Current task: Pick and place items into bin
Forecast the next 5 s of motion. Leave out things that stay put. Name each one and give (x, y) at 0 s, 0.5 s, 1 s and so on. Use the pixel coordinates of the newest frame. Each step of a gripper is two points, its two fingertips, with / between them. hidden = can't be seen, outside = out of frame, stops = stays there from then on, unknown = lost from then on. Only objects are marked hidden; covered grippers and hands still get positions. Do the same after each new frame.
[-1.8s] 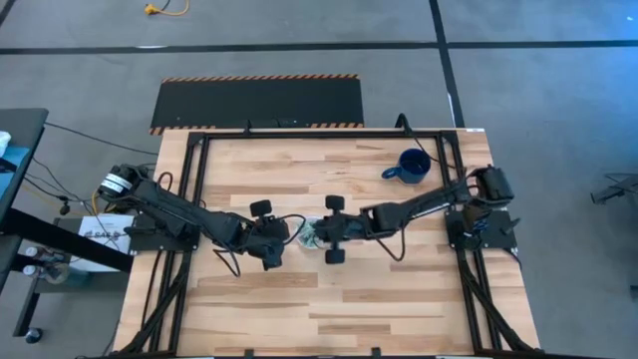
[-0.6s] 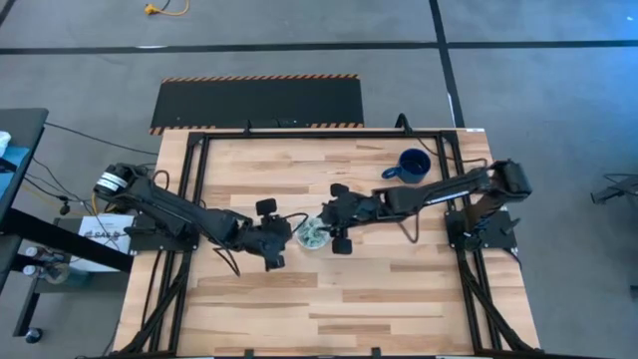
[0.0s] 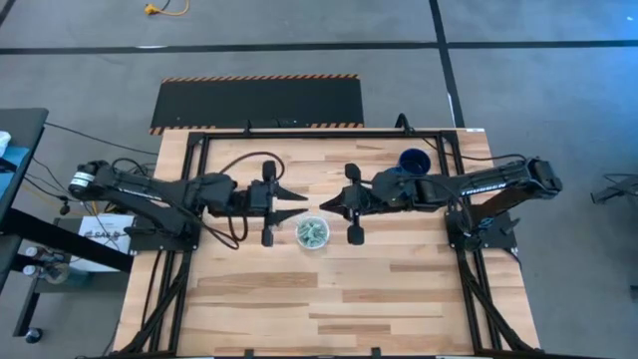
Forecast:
robot's left gripper: (309, 198)/(309, 207) (305, 211)/(305, 212) (276, 270)/(276, 270) (276, 281)/(276, 281) (280, 284)/(280, 284) (304, 242)/(304, 242) (291, 155)/(291, 155) (250, 135)/(250, 135) (201, 142)/(201, 142) (176, 146)/(176, 146) (156, 151)/(156, 151)
robot's right gripper: (320, 208)/(320, 207) (319, 209)/(319, 209) (355, 251)/(355, 251) (370, 275)/(370, 275) (370, 274)/(370, 274) (348, 239)/(348, 239) (348, 170)/(348, 170) (388, 153)/(388, 153) (440, 167)/(440, 167) (453, 169)/(453, 169) (437, 179)/(437, 179)

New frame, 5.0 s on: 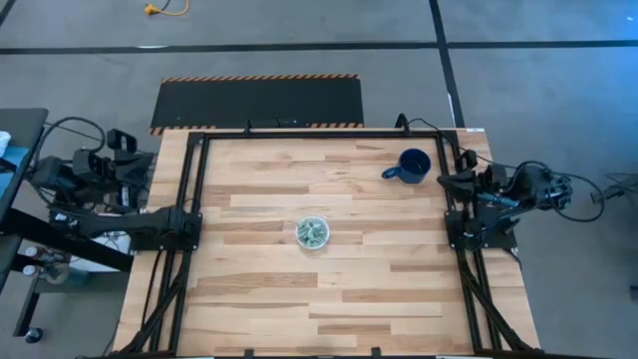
robot's left gripper: (156, 151)/(156, 151) (186, 169)/(186, 169) (221, 186)/(221, 186) (235, 194)/(235, 194) (248, 205)/(248, 205) stops
robot's right gripper: (437, 179)/(437, 179) (428, 196)/(428, 196) (421, 203)/(421, 203) (413, 210)/(413, 210) (401, 221)/(401, 221) stops

